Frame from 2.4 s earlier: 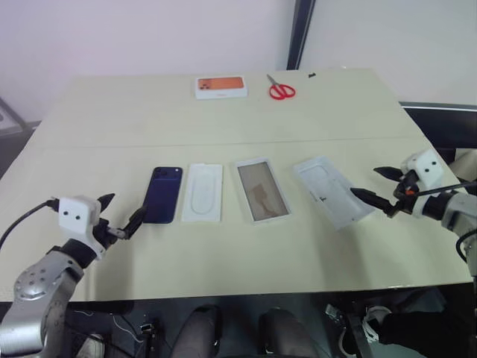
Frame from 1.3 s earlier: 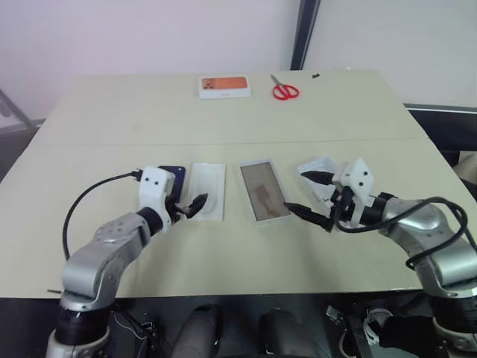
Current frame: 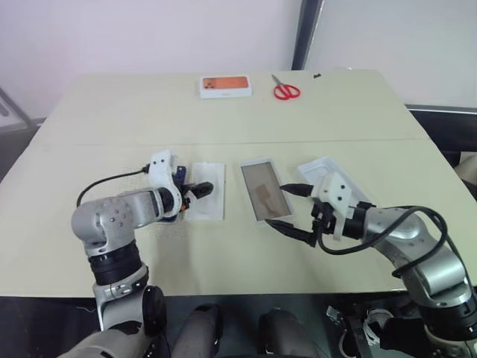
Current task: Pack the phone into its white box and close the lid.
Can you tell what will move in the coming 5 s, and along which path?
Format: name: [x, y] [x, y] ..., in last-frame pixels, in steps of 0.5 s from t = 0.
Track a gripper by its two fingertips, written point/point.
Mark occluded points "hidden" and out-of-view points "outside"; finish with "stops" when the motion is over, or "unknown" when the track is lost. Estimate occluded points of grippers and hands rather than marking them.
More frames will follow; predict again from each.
white insert tray: [204, 192] [208, 190] [205, 185] [200, 178] [199, 173] [205, 166] [217, 171] [233, 189] [237, 196] stops
white box base with brown interior: [265, 190] [265, 190] [265, 190] [265, 190] [261, 192] [245, 200] [243, 199] stops
left gripper: [192, 193]/[214, 186] [197, 195]/[204, 191] [193, 189]/[196, 185] [186, 182]/[189, 177] [184, 176]/[187, 172] [190, 169]/[192, 165] [201, 174]/[203, 170] [218, 193]/[220, 187] [208, 191]/[220, 183] [177, 182]/[203, 187] [170, 202]/[194, 222]
right gripper: [279, 187]/[265, 220] [278, 187]/[263, 220] [275, 195]/[265, 224] [271, 207]/[268, 228] [265, 216]/[265, 232] [244, 229]/[243, 236] [244, 211]/[244, 232] [265, 198]/[263, 223] [259, 192]/[257, 205] [238, 186]/[237, 188] [225, 184]/[224, 186]

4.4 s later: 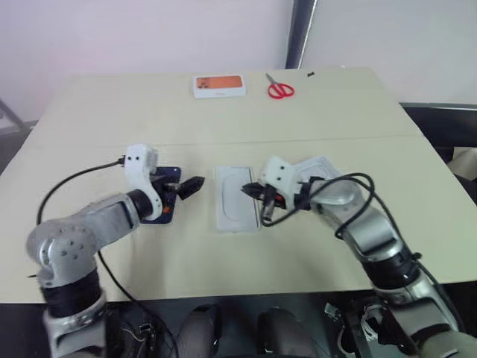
dark blue phone: [162, 195] [162, 195] [162, 195] [162, 195] [161, 195] [160, 195] [174, 197] [185, 198] stops
left gripper: [180, 177]/[205, 178] [168, 201]/[193, 221] [174, 207]/[197, 228] [177, 212]/[199, 234] [161, 203]/[180, 210] [145, 194]/[161, 186] [165, 196]/[182, 189] [180, 198]/[194, 192] [185, 199]/[194, 193] [183, 200]/[189, 195] [180, 198]/[184, 194]
right gripper: [241, 187]/[241, 189] [223, 181]/[222, 183] [231, 193]/[230, 195] [242, 215]/[241, 217] [219, 205]/[219, 208] [197, 196]/[196, 198] [198, 200]/[198, 202] [200, 204]/[199, 206] stops

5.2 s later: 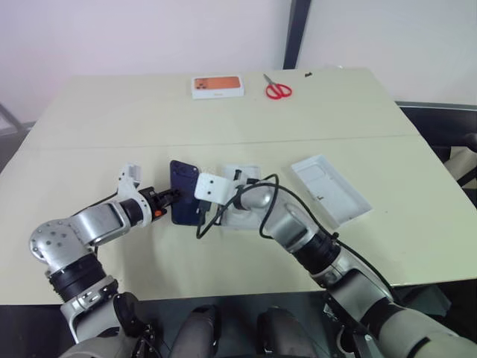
dark blue phone: [187, 193] [177, 172] [228, 183] [237, 189] [243, 193] [240, 194] [238, 195] [240, 196] [242, 196] [245, 197] [258, 202]
white insert tray: [241, 196] [244, 196] [244, 196] [244, 196] [244, 196] [244, 196] [244, 196] [244, 196] [244, 196] [246, 197] [259, 202]
white box base with brown interior: [241, 198] [244, 198] [244, 198] [244, 198] [244, 198] [244, 198] [244, 198] [244, 198] [244, 198] [246, 199] [259, 203]
left gripper: [178, 196]/[181, 192] [171, 175]/[174, 172] [218, 185]/[221, 181] [231, 188]/[237, 182] [232, 192]/[247, 180] [211, 193]/[219, 188] [189, 194]/[191, 195] [181, 214]/[181, 215] [182, 212]/[182, 213] [200, 197]/[200, 198] [225, 202]/[225, 204]
right gripper: [200, 204]/[200, 206] [215, 181]/[215, 183] [260, 196]/[260, 198] [263, 198]/[263, 200] [262, 197]/[262, 199] [252, 191]/[251, 193] [241, 184]/[240, 186] [211, 186]/[210, 188] [224, 189]/[223, 191] [257, 180]/[256, 183] [272, 194]/[271, 196]

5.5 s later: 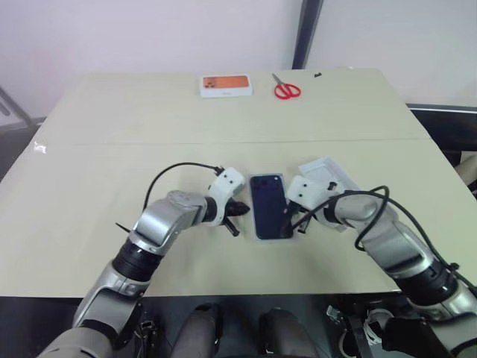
dark blue phone: [271, 207] [293, 219] [291, 219] [291, 219] [291, 219] [291, 219] [291, 219] [291, 219] [291, 219] [291, 219] hidden
white insert tray: [271, 207] [294, 219] [292, 219] [292, 219] [292, 219] [292, 219] [292, 219] [292, 219] [292, 219] [292, 219] hidden
white box base with brown interior: [271, 208] [294, 220] stops
white box lid with blue phone picture: [333, 192] [333, 192] [333, 192] [338, 192] [325, 189] [270, 183] [251, 208] [275, 211] [279, 211] [280, 209] [287, 213]
left gripper: [250, 208]/[250, 210] [269, 222]/[269, 224] [266, 216]/[266, 217] [249, 209]/[249, 210] [232, 221]/[232, 223] [207, 204]/[207, 206] [221, 198]/[221, 200] [262, 195]/[262, 196] [262, 204]/[262, 205] [256, 212]/[256, 213] [263, 219]/[263, 220]
right gripper: [286, 208]/[285, 210] [306, 216]/[305, 219] [309, 222]/[309, 224] [329, 185]/[314, 210] [318, 199]/[315, 203] [268, 193]/[267, 195] [243, 211]/[241, 210] [283, 183]/[282, 188] [293, 192]/[292, 194] [300, 199]/[299, 201] [309, 205]/[308, 207]

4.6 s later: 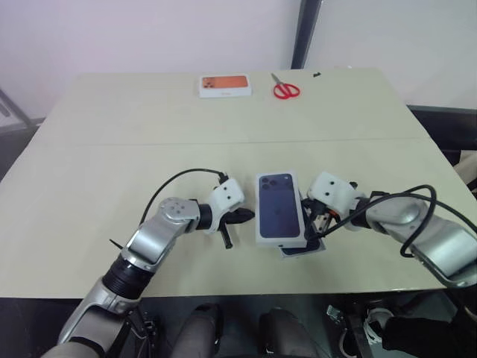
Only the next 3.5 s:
white box lid with blue phone picture: [280, 209] [289, 213] [293, 216] [294, 216] stops
left gripper: [255, 213]/[255, 215] [265, 219]/[265, 221] [271, 222]/[271, 224] [269, 217]/[269, 219] [268, 212]/[268, 214] [260, 198]/[260, 199] [236, 186]/[236, 187] [200, 182]/[200, 183]
right gripper: [301, 201]/[300, 203] [311, 206]/[310, 208] [317, 210]/[316, 212] [321, 207]/[321, 209] [326, 204]/[326, 207] [332, 198]/[332, 199] [332, 183]/[332, 185] [335, 172]/[335, 173]

